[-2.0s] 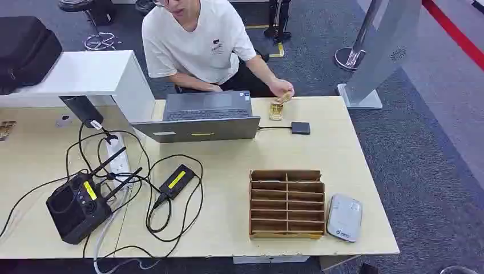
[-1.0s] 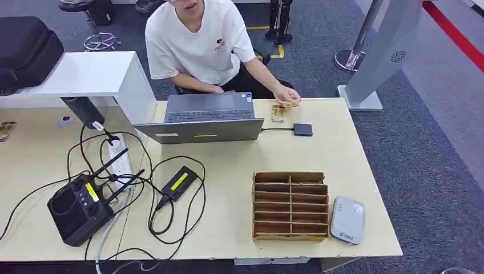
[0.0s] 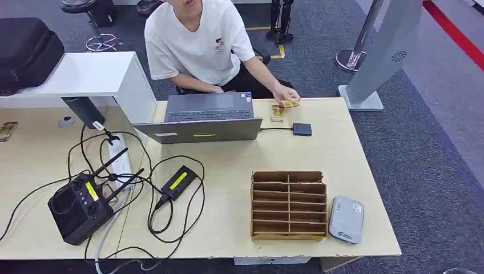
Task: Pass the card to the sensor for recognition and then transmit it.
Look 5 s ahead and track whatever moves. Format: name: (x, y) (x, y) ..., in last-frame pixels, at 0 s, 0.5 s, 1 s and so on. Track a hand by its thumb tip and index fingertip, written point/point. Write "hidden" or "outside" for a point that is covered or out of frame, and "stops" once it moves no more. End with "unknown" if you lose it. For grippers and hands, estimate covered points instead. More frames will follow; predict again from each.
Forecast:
gold card: (289, 103) (309, 90) (328, 102) (332, 103) (335, 104) (341, 109) (364, 121) (386, 163) (368, 190) (355, 201) (341, 211)
robot hand: outside outside (368, 92)/(370, 64) (355, 98)/(357, 79) (343, 103)/(345, 95) (348, 109)/(350, 100) (372, 121)/(375, 113) (396, 163)/(403, 157) (379, 191)/(377, 183) (365, 201)/(363, 193) (351, 211)/(348, 203)
human hand on the right: (298, 98)/(287, 104) (310, 89)/(302, 95) (330, 98)/(321, 104) (329, 101)/(320, 107) (327, 104)/(319, 109) (246, 89)/(250, 97) (225, 91)/(234, 98) (222, 89)/(229, 98) stops

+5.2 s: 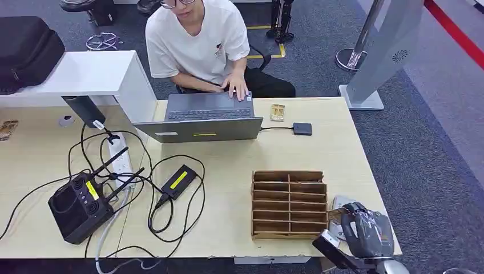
gold card: (336, 216) (339, 196) (332, 158) (309, 93) (292, 42) (277, 108) stops
robot hand: (345, 215)/(343, 207) (347, 196)/(345, 188) (338, 158)/(336, 150) (315, 92)/(312, 84) (290, 45)/(287, 35) (272, 69)/(274, 35) (299, 111)/(309, 71) (329, 153)/(347, 114) (326, 179)/(342, 142) (321, 195)/(320, 153) (314, 198)/(306, 155)
human hand on the right: (222, 88)/(231, 98) (223, 88)/(231, 97) (235, 80)/(242, 89) (266, 59)/(272, 70) (287, 47)/(293, 59) (274, 93)/(279, 100) (251, 94)/(256, 101) (228, 85)/(233, 93) (216, 88)/(228, 94) (214, 90)/(227, 96) (214, 90)/(224, 97)

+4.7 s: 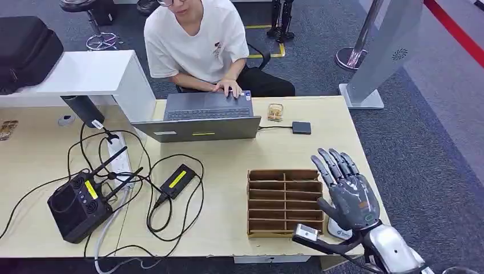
robot hand: (320, 199)/(313, 157) (310, 197)/(302, 154) (305, 199)/(296, 159) (305, 199)/(298, 159) (305, 199)/(298, 159) (303, 197)/(297, 156) (300, 195)/(295, 154) (298, 194)/(293, 152) (312, 190)/(312, 148) (313, 189)/(313, 148) (308, 192)/(308, 150)
human hand on the right: (213, 90)/(226, 96) (214, 90)/(223, 98) (213, 91)/(224, 98) (214, 90)/(224, 98) (218, 90)/(228, 96) (237, 88)/(245, 94) (256, 86)/(262, 92) outside outside outside outside
human hand on the left: (222, 92)/(225, 96) (222, 92)/(225, 96) (222, 92)/(225, 96) (222, 92)/(225, 96) (222, 92)/(225, 96) (223, 91)/(225, 96) (223, 91)/(225, 96) (223, 91)/(225, 96) (222, 91)/(225, 96) (227, 92)/(230, 97) (240, 91)/(246, 96)

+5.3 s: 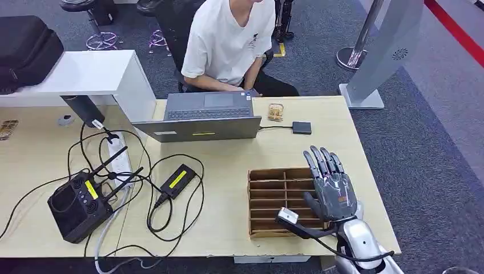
robot hand: (306, 194)/(306, 151) (305, 190)/(305, 162) (309, 184)/(308, 177) (315, 183)/(313, 177) (318, 180)/(317, 172) (314, 180)/(316, 160) (306, 189)/(318, 150) (306, 190)/(316, 150) (305, 190)/(315, 151) (306, 191)/(314, 152) (311, 191)/(319, 150)
human hand on the left: (248, 91)/(255, 96) (243, 91)/(250, 96) (233, 92)/(237, 97) stops

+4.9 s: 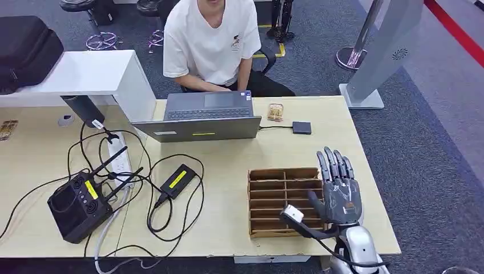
robot hand: (310, 192)/(318, 152) (313, 184)/(321, 142) (313, 174)/(314, 152) (312, 166)/(308, 161) (313, 166)/(308, 160) (317, 162)/(311, 156) (321, 157)/(324, 141) (316, 163)/(331, 131) (311, 168)/(330, 130) (313, 170)/(333, 132) (313, 175)/(333, 138)
human hand on the right: outside outside outside outside outside (290, 80)/(291, 87) (302, 130)/(305, 137) (313, 167)/(319, 172) (316, 172)/(323, 176) (317, 138)/(317, 144) (313, 112)/(313, 118)
human hand on the left: (231, 92)/(236, 97) (231, 92)/(236, 97) (231, 92)/(236, 97) (232, 92)/(236, 97) (233, 92)/(237, 97) (243, 91)/(248, 97) (250, 91)/(255, 97) stops

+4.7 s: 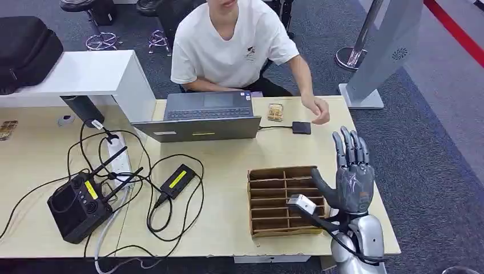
robot hand: (314, 170)/(335, 133) (313, 179)/(332, 142) (308, 186)/(321, 148) (302, 189)/(307, 149) (300, 188)/(305, 148) (300, 183)/(306, 142) (300, 181)/(307, 141) (308, 185)/(315, 146) (309, 186)/(317, 147) (308, 182)/(309, 154) (322, 182)/(319, 174)
human hand on the right: (318, 114)/(313, 122) (311, 110)/(312, 115) stops

